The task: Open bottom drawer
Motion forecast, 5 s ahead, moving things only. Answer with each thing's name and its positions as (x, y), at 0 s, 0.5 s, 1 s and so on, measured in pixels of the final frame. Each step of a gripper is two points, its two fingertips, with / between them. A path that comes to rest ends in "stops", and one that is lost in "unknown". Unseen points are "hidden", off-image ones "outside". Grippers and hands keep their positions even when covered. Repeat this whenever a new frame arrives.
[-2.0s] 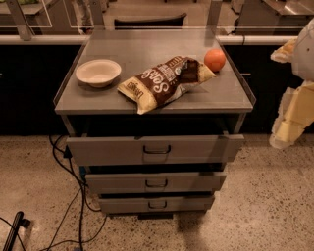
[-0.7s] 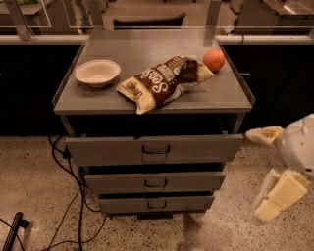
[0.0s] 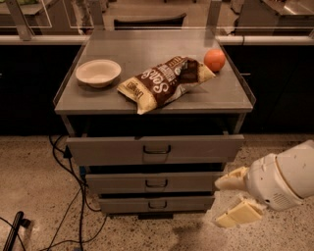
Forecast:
white gripper with yellow fingers: (215, 184)/(215, 223) (210, 202)/(210, 210) (209, 207)/(209, 212) (206, 210)/(206, 214) (206, 211)/(206, 215) (205, 209)/(204, 219) (202, 198)/(197, 226) (205, 194)/(198, 233) (209, 190)/(200, 241) (208, 193)/(201, 242) (207, 196)/(201, 243)

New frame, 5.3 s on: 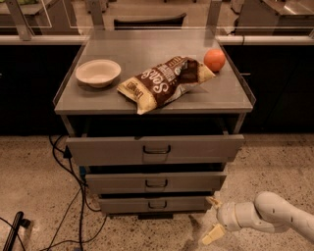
white gripper with yellow fingers: (207, 198)/(201, 244) (204, 198)/(197, 243) (201, 200)/(190, 243) (198, 203)/(185, 243) (192, 201)/(177, 240) (187, 198)/(173, 238) (185, 197)/(170, 237) (181, 195)/(166, 235) (179, 194)/(164, 232) (178, 193)/(163, 227) (178, 193)/(163, 225)

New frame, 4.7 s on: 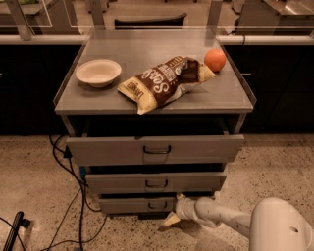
white gripper with yellow fingers: (178, 193)/(163, 225) (177, 193)/(163, 223) (174, 193)/(163, 216) (172, 194)/(164, 211) (171, 196)/(164, 212) (170, 200)/(165, 216) (170, 201)/(165, 217) (173, 198)/(165, 220) (180, 194)/(164, 228) (182, 195)/(167, 232) (184, 196)/(169, 235)

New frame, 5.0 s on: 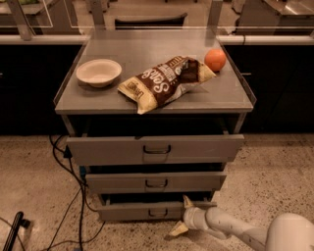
gray drawer with black handle: (156, 207) (156, 207) (156, 207) (156, 210) (156, 212) stops
white gripper with yellow fingers: (184, 196)/(169, 235) (184, 196)/(170, 231) (183, 197)/(171, 222) (179, 203)/(174, 216) (178, 210)/(174, 220) (177, 213)/(174, 223) (177, 214)/(174, 224) (179, 209)/(173, 226) (185, 199)/(172, 233) (184, 201)/(172, 230) (185, 209)/(177, 228)

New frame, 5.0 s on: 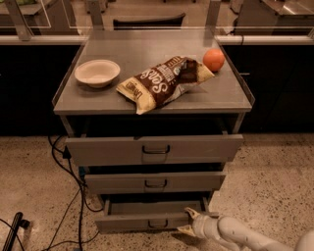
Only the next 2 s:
gray drawer with black handle: (156, 213) (156, 220) stops
white gripper with yellow fingers: (185, 209)/(177, 228) (185, 222)/(183, 231) (185, 223)/(183, 231) (190, 216)/(183, 241) (196, 209)/(182, 249)

